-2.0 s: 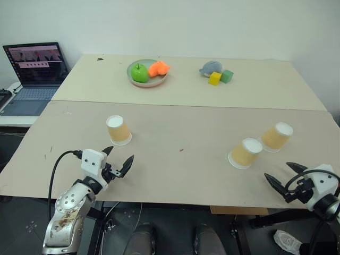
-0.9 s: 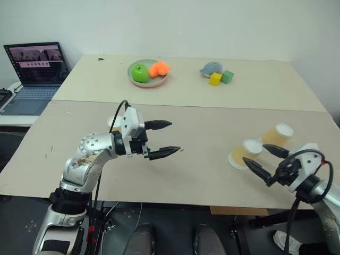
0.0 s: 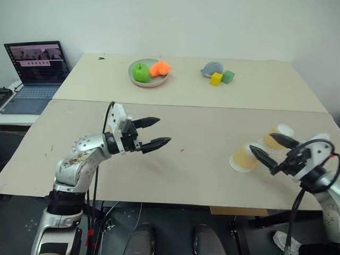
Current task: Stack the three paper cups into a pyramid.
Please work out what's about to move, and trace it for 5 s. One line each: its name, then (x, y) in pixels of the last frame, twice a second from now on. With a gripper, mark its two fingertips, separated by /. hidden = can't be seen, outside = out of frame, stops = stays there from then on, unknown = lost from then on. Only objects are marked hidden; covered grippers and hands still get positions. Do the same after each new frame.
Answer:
yellow paper cup: (246, 157) (245, 156) (246, 152) (247, 151) (231, 138) (174, 137) (169, 140) (169, 141) stops
left gripper: (160, 119)/(171, 138) (161, 122)/(172, 140) (160, 118)/(172, 137) (154, 115)/(167, 134) (130, 145)/(143, 160) (132, 139)/(147, 158) (127, 132)/(144, 150) (143, 131)/(158, 151) (162, 129)/(173, 152) (180, 127)/(188, 152) (177, 126)/(185, 150)
right gripper: (269, 134)/(249, 145) (271, 148)/(251, 157) (266, 146)/(246, 153) (260, 140)/(241, 147) (242, 125)/(223, 134) (180, 121)/(168, 137) (172, 125)/(162, 142) (213, 130)/(199, 142) (264, 136)/(245, 142) (314, 142)/(290, 142) (304, 137)/(281, 137)

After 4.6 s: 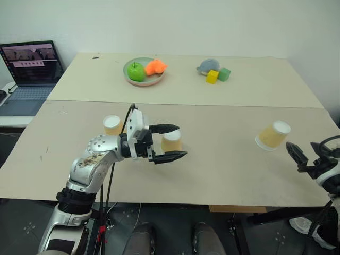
yellow paper cup: (274, 137) (274, 136) (273, 135) (270, 131) (235, 137) (200, 142) (193, 143) stops
left gripper: (180, 127)/(187, 152) (176, 125)/(185, 150) (172, 123)/(182, 147) (165, 122)/(176, 145) (154, 123)/(167, 145) (142, 125)/(158, 145) (139, 121)/(155, 140) (137, 115)/(154, 132) (111, 116)/(133, 123) (101, 117)/(125, 120) (105, 119)/(126, 120)
right gripper: (311, 142)/(287, 142) (302, 135)/(280, 136) (293, 128)/(272, 130) (284, 121)/(266, 123) (246, 124)/(231, 132) (207, 127)/(196, 141) (205, 127)/(196, 141) (214, 124)/(207, 137) (215, 113)/(210, 131) (213, 109)/(206, 127) (218, 106)/(210, 123)

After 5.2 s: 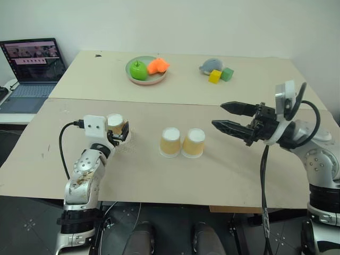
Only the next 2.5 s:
yellow paper cup: (118, 129) (128, 107) (174, 106) (190, 109) (188, 115) (185, 122)
left gripper: (107, 119)/(128, 121) (116, 99)/(136, 100) (166, 90)/(181, 102) (186, 89)/(198, 107) (186, 95)/(197, 115) (187, 101)/(197, 123)
right gripper: (220, 105)/(211, 122) (223, 108)/(215, 126) (230, 130)/(222, 149) (234, 137)/(225, 157) (235, 135)/(226, 155) (236, 132)/(226, 152)

